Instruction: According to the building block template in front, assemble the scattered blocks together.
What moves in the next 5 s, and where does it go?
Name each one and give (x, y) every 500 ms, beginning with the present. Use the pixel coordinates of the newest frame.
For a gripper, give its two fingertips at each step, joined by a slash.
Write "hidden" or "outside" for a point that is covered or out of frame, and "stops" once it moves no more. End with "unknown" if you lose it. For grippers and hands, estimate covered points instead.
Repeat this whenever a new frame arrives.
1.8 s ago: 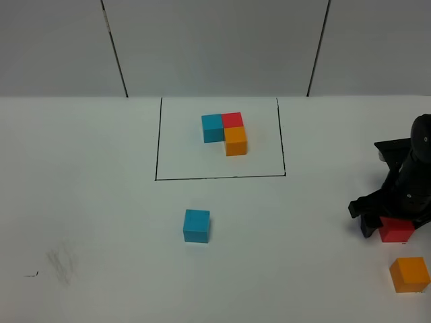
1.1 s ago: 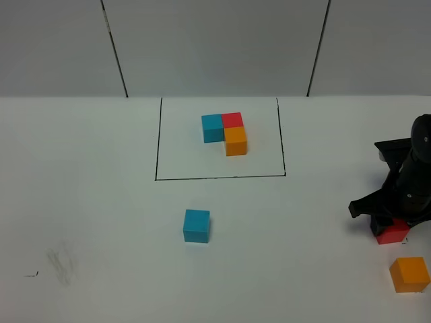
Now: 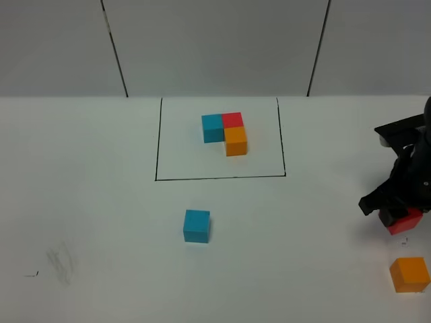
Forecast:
red cube: (401, 218) (361, 198) (319, 188) (303, 200) (290, 198) (274, 196) (256, 192) (251, 197) (246, 203) (228, 215) (233, 217)
black robot gripper: (387, 223)/(414, 212) (355, 207)/(374, 191) (319, 205)/(327, 181) (307, 217)/(304, 189) (297, 214)/(289, 188) (281, 211)/(273, 185) (262, 206)/(256, 182) (254, 212)/(252, 188) (246, 217)/(247, 195) (228, 229)/(230, 207) (232, 230)/(235, 207)

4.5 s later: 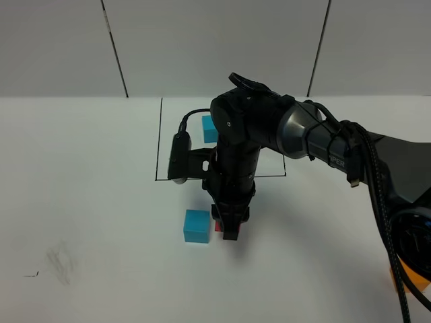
red cube: (228, 215) (233, 217) (232, 219) (230, 220) (228, 221) (222, 228) (222, 230) (218, 227) (219, 224) (220, 220) (220, 220)
black robot gripper: (228, 229)/(230, 207) (232, 230)/(235, 207) (230, 233)/(234, 209) (228, 234)/(232, 210) (226, 235)/(230, 211) (220, 242)/(225, 219) (220, 244)/(224, 221) (218, 242)/(221, 218) (220, 239)/(220, 215) (222, 236)/(220, 212) (226, 243)/(221, 206)

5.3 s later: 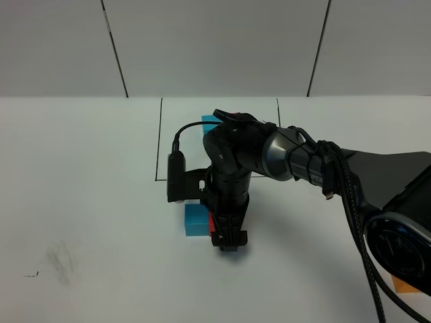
black robot gripper: (228, 247)/(222, 202) (248, 218)/(250, 180) (295, 183)/(308, 152) (384, 139)/(410, 113) (430, 172)/(430, 156) (427, 190)/(430, 179) (419, 215)/(430, 208) (416, 232)/(430, 226) (411, 243)/(430, 238) (405, 255)/(430, 249) (401, 266)/(430, 260)

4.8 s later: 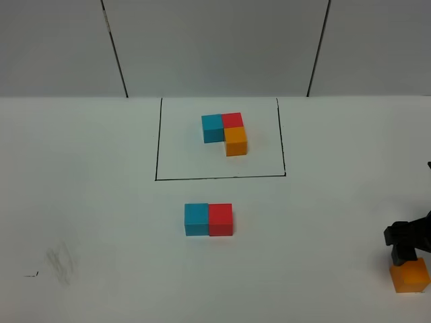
orange cube: (409, 275) (409, 275) (409, 275) (409, 275) (410, 275) (411, 273) (411, 274) (411, 276) (406, 274) (388, 270) (366, 267)
black robot gripper: (402, 262)/(430, 257) (399, 273)/(430, 267) (395, 278)/(430, 272) (393, 280)/(430, 275) (393, 282)/(430, 277) (398, 279)/(429, 275) (399, 279)/(427, 274) (398, 282)/(427, 276) (393, 280)/(422, 275) (374, 276)/(405, 271) (351, 275)/(382, 268)

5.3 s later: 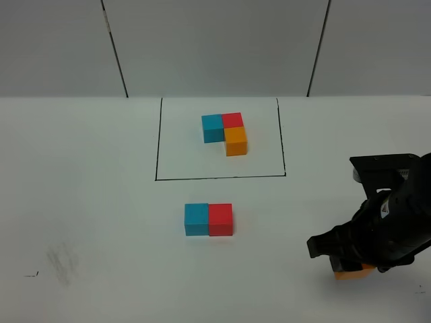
orange cube: (352, 260) (338, 245) (327, 236) (345, 248) (336, 253) (307, 252) (280, 247) (256, 242) (241, 244) (229, 247) (229, 250)
black robot gripper: (337, 269)/(368, 262) (322, 253)/(355, 246) (311, 243)/(344, 238) (328, 254)/(363, 250) (318, 258)/(355, 256) (288, 257)/(325, 255) (261, 252)/(298, 248) (238, 247)/(273, 242) (225, 248)/(258, 246) (213, 251)/(245, 250) (213, 254)/(244, 253)

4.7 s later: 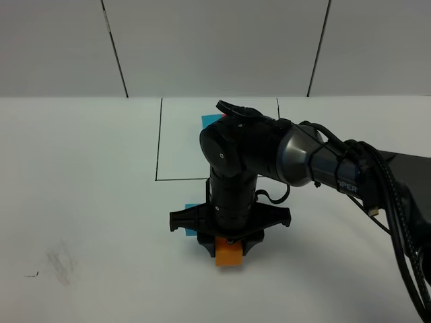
orange cube: (229, 250) (228, 251) (222, 248) (219, 248) (219, 244) (219, 243) (219, 242) (222, 238) (222, 237) (224, 242) (227, 248)
black robot gripper: (213, 254)/(244, 253) (213, 254)/(244, 253) (207, 252)/(237, 250) (203, 252)/(234, 251) (203, 249)/(234, 248) (204, 248)/(234, 246) (205, 248)/(234, 246) (207, 244)/(236, 242) (207, 244)/(237, 240) (209, 249)/(239, 244) (211, 256)/(242, 250)

